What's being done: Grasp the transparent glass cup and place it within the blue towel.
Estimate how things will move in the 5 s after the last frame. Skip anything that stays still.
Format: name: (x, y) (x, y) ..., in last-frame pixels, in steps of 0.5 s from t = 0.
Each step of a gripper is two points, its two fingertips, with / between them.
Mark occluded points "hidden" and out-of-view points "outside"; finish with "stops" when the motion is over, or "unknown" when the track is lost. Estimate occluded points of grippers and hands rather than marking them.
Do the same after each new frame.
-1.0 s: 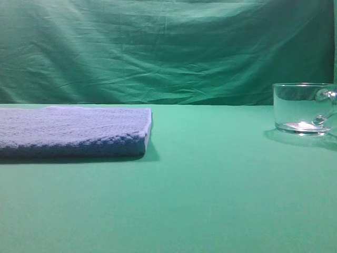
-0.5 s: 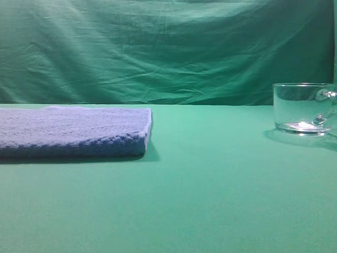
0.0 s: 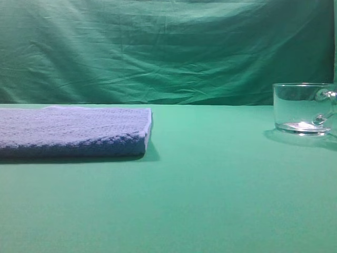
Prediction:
transparent glass cup: (304, 109) (304, 109) (304, 109) (304, 109) (304, 109) (301, 108) (294, 108) (284, 104) (160, 46) (61, 64) (41, 99)
black robot gripper: outside outside outside outside outside outside outside (308, 120)/(320, 119) (178, 57)/(189, 57) (76, 79)/(89, 78) (62, 93)/(76, 91)

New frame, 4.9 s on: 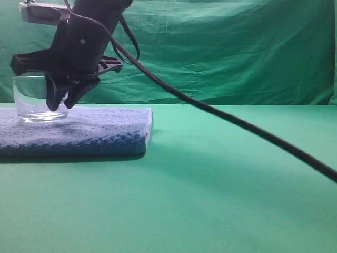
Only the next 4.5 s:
black robot gripper: (53, 110)/(69, 108) (89, 40)/(100, 40) outside outside outside outside outside outside outside outside

